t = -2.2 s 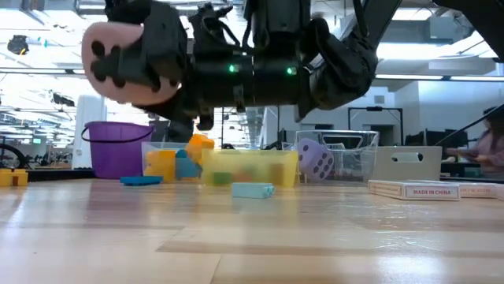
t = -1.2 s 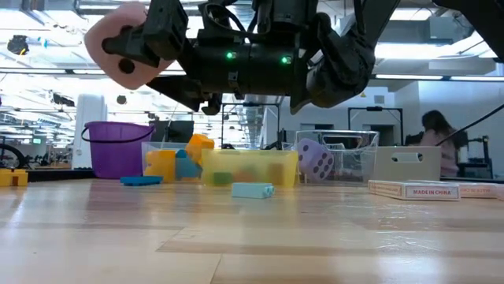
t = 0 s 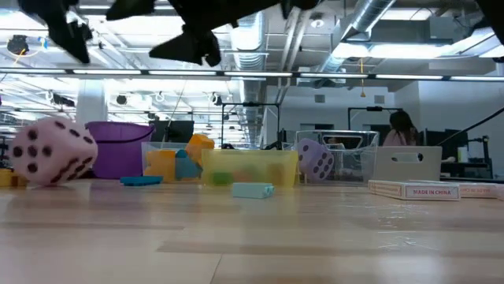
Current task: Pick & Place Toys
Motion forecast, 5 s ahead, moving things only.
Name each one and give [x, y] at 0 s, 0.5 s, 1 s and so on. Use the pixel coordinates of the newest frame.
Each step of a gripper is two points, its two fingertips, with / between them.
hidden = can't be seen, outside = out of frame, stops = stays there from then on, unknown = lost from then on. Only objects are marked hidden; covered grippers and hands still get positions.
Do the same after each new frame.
large pink plush die: [54, 151] [80, 156] [103, 155] [100, 156] [97, 156] [94, 156] [94, 157] [88, 158] [77, 159] stops
robot's left gripper: [89, 63]/[73, 40] [56, 122]/[42, 104] [87, 106]/[96, 93] [88, 116]/[110, 119] [76, 135]/[105, 143] [82, 133]/[111, 140] [89, 125]/[116, 132] [81, 145]/[109, 151] [52, 151]/[88, 147] [101, 114]/[126, 81] [140, 114]/[153, 94]
robot's right gripper: [110, 17]/[150, 53] [108, 25]/[142, 70] [120, 37]/[147, 77] [128, 48]/[153, 83] [137, 66]/[162, 96] [142, 75]/[167, 104] [143, 77]/[168, 106] [141, 75]/[166, 105] [141, 75]/[166, 105] [143, 78]/[168, 107] [171, 77]/[190, 99]

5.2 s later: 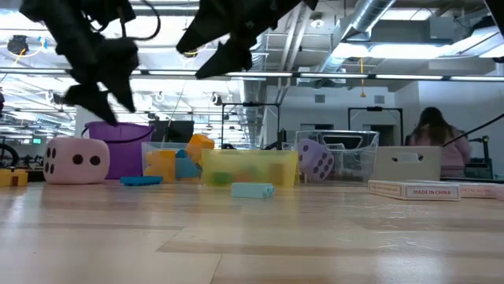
large pink plush die: [76, 161] [76, 161] [82, 161] [112, 160] [124, 160] [124, 160] [124, 160] [131, 160] [142, 161] [146, 161] [146, 161]
flat blue toy brick: [142, 181] [142, 181] [147, 181] [171, 182] [181, 182] [181, 182] [181, 182] [183, 182] [187, 183] stops
robot's left gripper: [120, 126]/[136, 113] [86, 114]/[107, 112] [61, 148]/[84, 148] [120, 107]/[134, 79] [103, 123]/[111, 105] [66, 133]/[75, 118] [80, 157]/[84, 148] [103, 168]/[93, 162] [119, 164]/[107, 166] [126, 157]/[118, 165] [125, 157]/[117, 165]
robot's right gripper: [178, 51]/[196, 77] [183, 51]/[201, 76] [185, 53]/[203, 77] [201, 61]/[215, 87] [156, 7]/[173, 46] [109, 65]/[133, 94] [126, 93]/[150, 107] [131, 102]/[154, 115] [135, 107]/[157, 119] [152, 118]/[174, 125] [164, 86]/[188, 103]

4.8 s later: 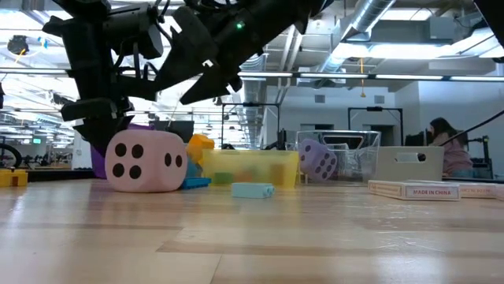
large pink plush die: [146, 161] [147, 161] [149, 161] [160, 161] [166, 161] [168, 161] [180, 159] [187, 158] stops
robot's left gripper: [126, 157]/[118, 165] [124, 158]/[118, 165] [127, 158]/[128, 162] [129, 158]/[134, 153] [134, 156]/[140, 150] [134, 156]/[140, 150] [153, 149]/[162, 139] [166, 142]/[176, 132] [167, 141]/[176, 134] [167, 141]/[174, 136] [133, 155]/[136, 156]
robot's right gripper: [154, 87]/[181, 101] [225, 34]/[244, 67] [242, 108]/[263, 125] [215, 101]/[236, 115] [212, 92]/[230, 122] [214, 111]/[229, 134] [218, 125]/[231, 138] [212, 123]/[226, 136] [181, 122]/[208, 142] [176, 115]/[213, 131] [193, 106]/[238, 125]

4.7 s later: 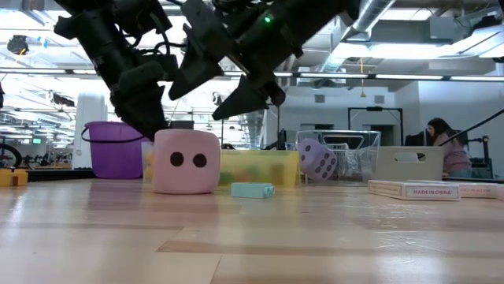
large pink plush die: [186, 162] [186, 162] [189, 162] [203, 162] [200, 162] stops
robot's left gripper: [162, 143]/[169, 139] [121, 163]/[119, 159] [155, 161]/[160, 156] [168, 152]/[179, 145] [156, 160]/[160, 143] [160, 154]/[166, 132] [164, 151]/[170, 128] stops
robot's right gripper: [172, 98]/[213, 118] [213, 122]/[259, 137] [231, 135]/[278, 148] [232, 140]/[272, 147] [225, 143]/[266, 152] [193, 117]/[236, 138] [211, 133]/[251, 149] [216, 139]/[251, 147] [188, 116]/[227, 134] [189, 118]/[227, 135] [198, 127]/[233, 137]

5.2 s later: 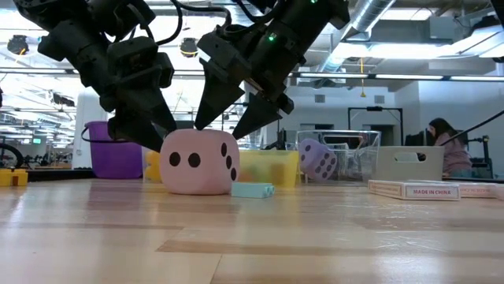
large pink plush die: [199, 162] [203, 162] [201, 161] [187, 145] [177, 110] [225, 86] [271, 82] [299, 103] [318, 130] [337, 155] [348, 165]
robot's left gripper: [166, 151]/[174, 130] [167, 151]/[175, 130] [169, 149]/[177, 128] [173, 119]/[179, 92] [165, 29]/outside [155, 32]/outside [163, 60]/[158, 27] [166, 70]/[163, 39] [166, 70]/[163, 38] [171, 63]/[169, 31] [176, 60]/[179, 30]
robot's right gripper: [198, 128]/[233, 139] [199, 142]/[232, 155] [193, 150]/[230, 166] [180, 130]/[214, 150] [171, 94]/[204, 117] [209, 71]/[238, 84] [274, 76]/[301, 76] [287, 97]/[313, 93] [309, 123]/[332, 115] [318, 132]/[342, 119] [280, 70]/[303, 68]

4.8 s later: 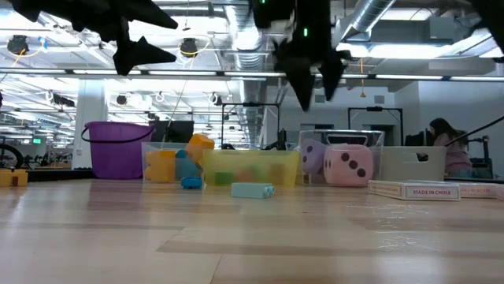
light blue toy block: [253, 190] [253, 190] [253, 190] [253, 190] [253, 190] [253, 190] [253, 190] [249, 148] [244, 96] [239, 44] [223, 41]
robot's left gripper: [176, 59]/[177, 28] [179, 54]/[181, 23] [205, 58]/[200, 27] [223, 131]/[208, 118] [246, 138]/[233, 129] [275, 149]/[268, 144] [263, 189]/[254, 197] [257, 197]/[241, 204] [248, 200]/[240, 203] [253, 50]/[247, 41] [218, 41]/[218, 36]
robot's right gripper: [305, 110]/[328, 100] outside/[285, 16] outside/[308, 24] outside/[314, 23] outside/[311, 27] outside/[311, 27] outside/[312, 26] outside/[312, 26] outside/[310, 28] outside/[302, 25] outside/[287, 29]

